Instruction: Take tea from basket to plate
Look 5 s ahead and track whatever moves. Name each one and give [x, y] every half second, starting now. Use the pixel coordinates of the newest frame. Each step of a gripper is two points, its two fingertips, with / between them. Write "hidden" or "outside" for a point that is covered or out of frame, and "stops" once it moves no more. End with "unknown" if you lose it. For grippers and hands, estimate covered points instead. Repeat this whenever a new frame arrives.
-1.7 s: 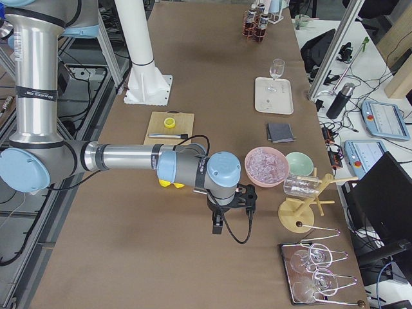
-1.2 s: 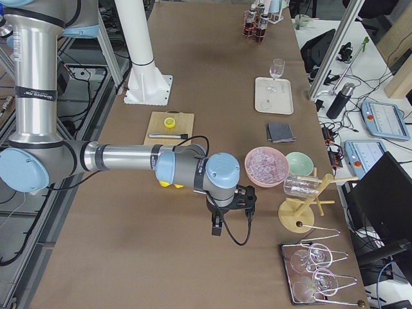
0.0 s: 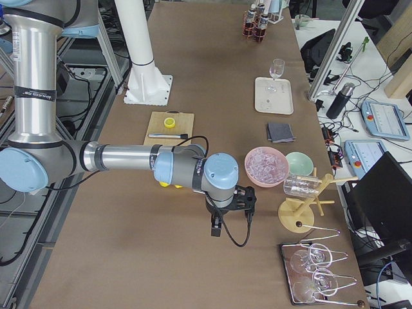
dark tea bottle: [261, 28] [261, 28] [261, 27] [258, 25] [256, 23] [254, 23] [252, 32] [250, 46] [249, 60] [239, 70] [232, 78]
copper wire basket: [255, 25] [255, 25] [254, 25] [250, 23] [247, 21] [245, 19] [243, 28] [241, 42] [240, 56] [230, 66] [223, 73]
dark tea bottle: [250, 21] [250, 21] [249, 21] [246, 18] [243, 15] [240, 13] [238, 23] [235, 38] [232, 53] [223, 62] [216, 69]
dark tea bottle: [259, 17] [259, 17] [258, 17] [255, 14] [253, 12] [252, 10] [250, 18] [248, 31] [245, 45] [237, 55] [230, 62]
robot's left gripper: outside outside outside outside outside outside outside [252, 6]/[249, 6] [244, 22]/[240, 23] [235, 33]/[232, 33] [226, 43]/[222, 43]

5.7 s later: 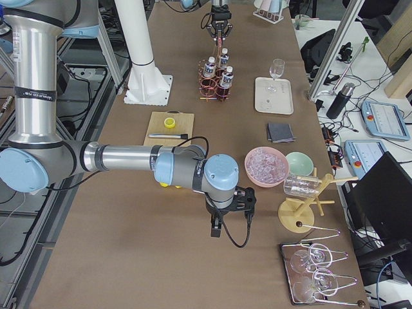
robot's right gripper: [218, 206]/[216, 231] [219, 205]/[217, 230] [226, 193]/[228, 216] [244, 152]/[252, 171] [253, 109]/[264, 124] [250, 81]/[261, 94] [241, 66]/[251, 77] [235, 62]/[244, 73] [229, 61]/[238, 71] [229, 66]/[237, 74] [233, 66]/[236, 70]

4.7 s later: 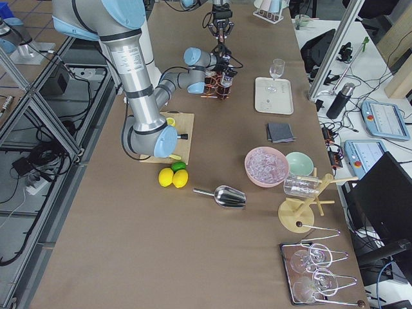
dark tea bottle: [226, 83] [229, 75] [236, 68] [246, 61] [266, 78] [271, 83] [277, 88] [278, 90] [275, 91] stops
copper wire basket: [217, 77] [218, 77] [218, 77] [219, 77] [226, 75] [234, 61] [243, 48] [250, 38] [257, 31] [261, 26] [262, 25]
dark tea bottle: [210, 73] [210, 73] [210, 73] [210, 73] hidden hidden [239, 39] [243, 35] [250, 28] [254, 23] [256, 22]
dark tea bottle: hidden [223, 65] [223, 65] [223, 65] hidden hidden [253, 32] [257, 28] [263, 22] [266, 18] [267, 17]
robot's left gripper: [223, 46]/[220, 46] [223, 46]/[220, 46] [223, 46]/[220, 46] [223, 45]/[219, 45] [229, 38]/[225, 38] [237, 28]/[233, 29] [251, 11]/[248, 12] outside outside outside outside
robot's right gripper: [231, 68]/[236, 73] [234, 63]/[238, 66] [243, 46]/[247, 50] [258, 43]/[262, 47] [279, 63]/[283, 66] [293, 72]/[297, 75] [287, 73]/[291, 76] [283, 75]/[286, 79] [278, 72]/[285, 81] [275, 63]/[283, 72] [262, 67]/[269, 78]

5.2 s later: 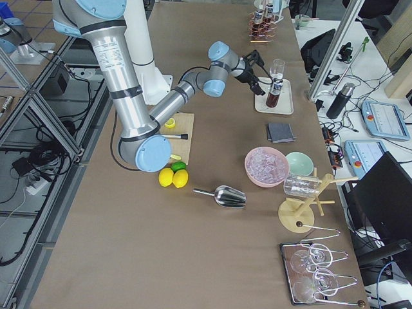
robot's left gripper: outside outside outside outside outside outside outside outside outside outside outside/[228, 1]
robot's right gripper: [258, 84]/[264, 96] [248, 128]/[249, 143] [224, 172]/[225, 191] [207, 205]/[208, 229] [207, 208]/[208, 232] stops

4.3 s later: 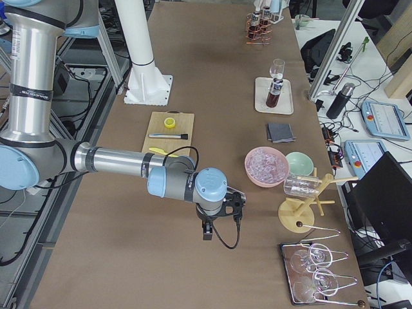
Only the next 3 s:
robot's left gripper: outside outside outside/[225, 2] stops

